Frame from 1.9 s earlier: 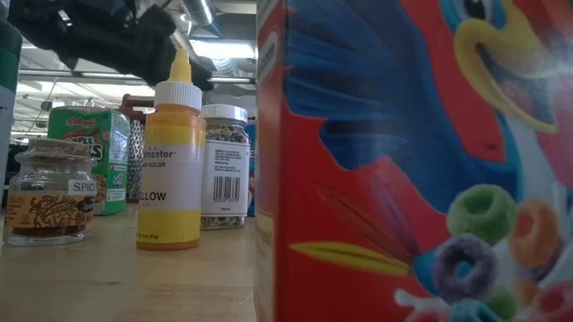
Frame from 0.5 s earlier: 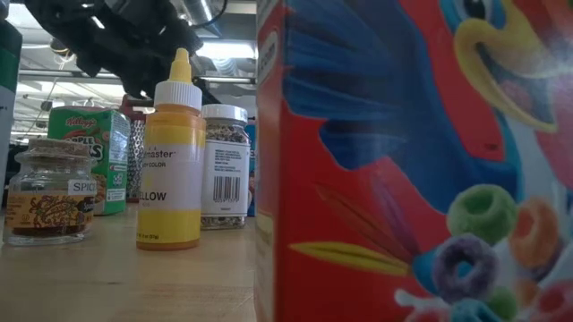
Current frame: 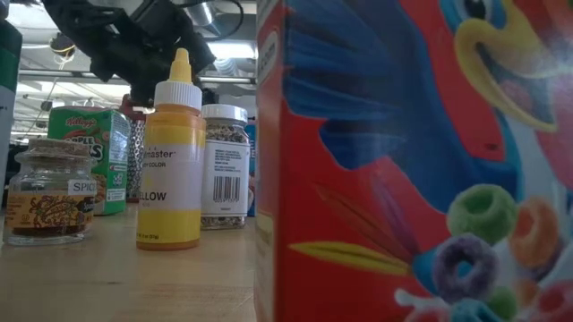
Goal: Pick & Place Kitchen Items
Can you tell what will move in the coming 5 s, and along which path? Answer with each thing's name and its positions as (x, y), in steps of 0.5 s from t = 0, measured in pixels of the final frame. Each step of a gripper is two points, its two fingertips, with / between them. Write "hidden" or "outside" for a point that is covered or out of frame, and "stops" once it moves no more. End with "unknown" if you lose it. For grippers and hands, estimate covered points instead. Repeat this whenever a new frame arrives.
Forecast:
blue Rice Krispies cereal box: (268, 168) (268, 168) (268, 168) (268, 168) (268, 167) (266, 134) (264, 101) (266, 84) (268, 80) stops
robot's left gripper: (238, 129)/(225, 126) (245, 128)/(233, 125) (257, 140)/(245, 135) (258, 154)/(246, 150) (255, 153)/(249, 151) (265, 141)/(260, 137) (268, 82)/(262, 78) (273, 65)/(267, 60) stops
robot's right gripper: outside outside outside outside outside (370, 8)/(372, 12) (339, 25)/(352, 35) (289, 3)/(303, 21) (277, 25)/(291, 33) (268, 34)/(282, 43) (271, 36)/(279, 41)

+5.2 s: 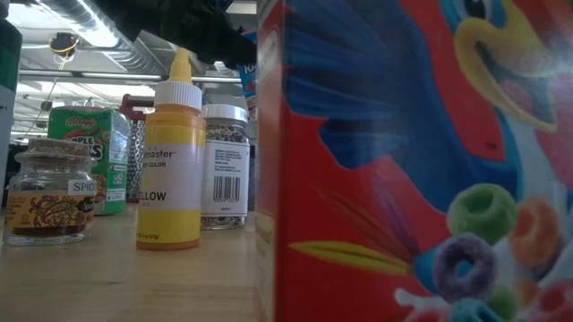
robot's left gripper: (275, 62)/(268, 58) (277, 62)/(266, 56) (272, 74)/(260, 73) (265, 84)/(252, 83) (263, 87)/(249, 86) (256, 97)/(241, 97) (255, 98)/(239, 98) stops
robot's right gripper: (272, 36)/(279, 41) (274, 38)/(281, 43) (312, 57)/(318, 60) (365, 10)/(372, 18) (363, 37)/(375, 37) (355, 85)/(366, 82) (363, 90)/(374, 85) (399, 85)/(407, 78) (419, 49)/(423, 47) outside (473, 27)/(485, 33)

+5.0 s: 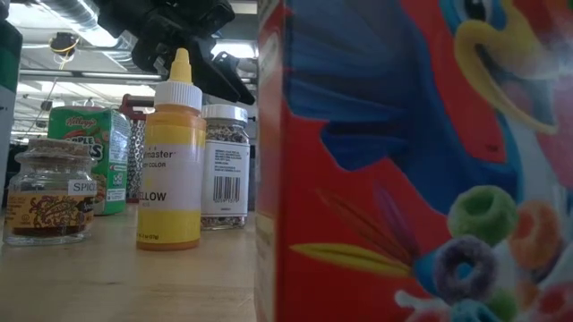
robot's left gripper: (253, 101)/(238, 98) (253, 101)/(239, 98) (251, 104)/(236, 103) (251, 105)/(235, 104) (250, 105)/(235, 104) stops
robot's right gripper: (473, 27)/(485, 33) (409, 40)/(420, 45) (390, 78)/(403, 80) (378, 100)/(391, 101) (377, 103)/(390, 103) (371, 120)/(379, 116) (380, 127)/(387, 124) (382, 142)/(387, 139) (389, 139)/(394, 140) (390, 143)/(397, 145) (387, 139)/(393, 141)

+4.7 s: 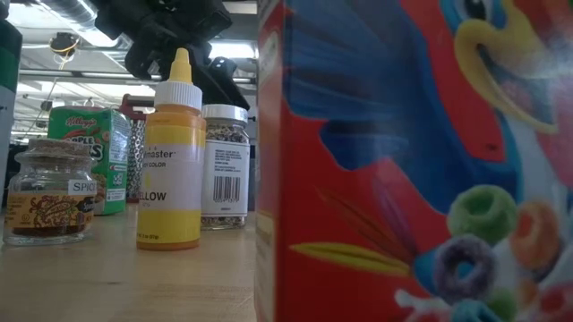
robot's left gripper: (247, 109)/(231, 107) (247, 109)/(231, 107) (247, 109)/(231, 107) (246, 109)/(232, 105) (246, 109)/(232, 105) (246, 110)/(232, 105) (250, 94)/(231, 89) (238, 71)/(204, 68) (244, 89)/(206, 82) (246, 109)/(195, 103) (246, 113)/(195, 108)
robot's right gripper: (390, 143)/(398, 146) (386, 138)/(392, 140) (376, 120)/(382, 121) (387, 27)/(376, 38) outside/(383, 22) outside/(381, 17) outside/(375, 22) stops

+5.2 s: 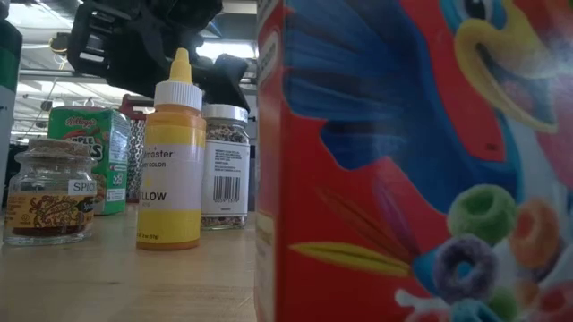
seasoning jar with white lid: (224, 167) (224, 167) (224, 167) (224, 167) (224, 167) (224, 167) (225, 163) (228, 148) (214, 139) (201, 129) (201, 142)
robot's left gripper: (245, 113)/(194, 106) (250, 129)/(194, 118) (253, 128)/(196, 123) (254, 140)/(197, 133) (256, 144)/(196, 137) (253, 145)/(199, 135) (242, 143)/(204, 135) (246, 125)/(212, 118) (236, 87)/(230, 88) (208, 91)/(212, 91) (200, 122)/(209, 120)

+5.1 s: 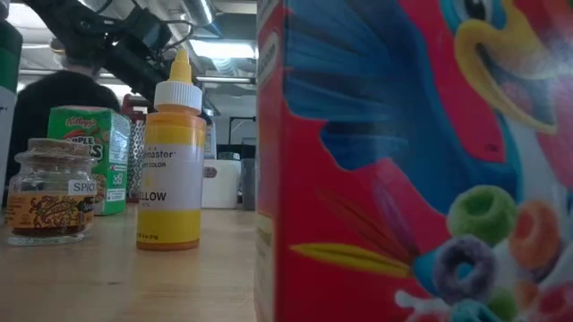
seasoning jar with white lid: (201, 146) (205, 161) (206, 171) (206, 176) stops
robot's left gripper: (202, 124)/(210, 122) (208, 143)/(215, 142) (208, 148)/(216, 148) (205, 158)/(215, 158) (206, 157)/(217, 158) (213, 130)/(223, 129) (213, 76)/(217, 68) (209, 37)/(206, 23) (208, 39)/(207, 26) (208, 41)/(208, 30) (209, 37)/(208, 21)

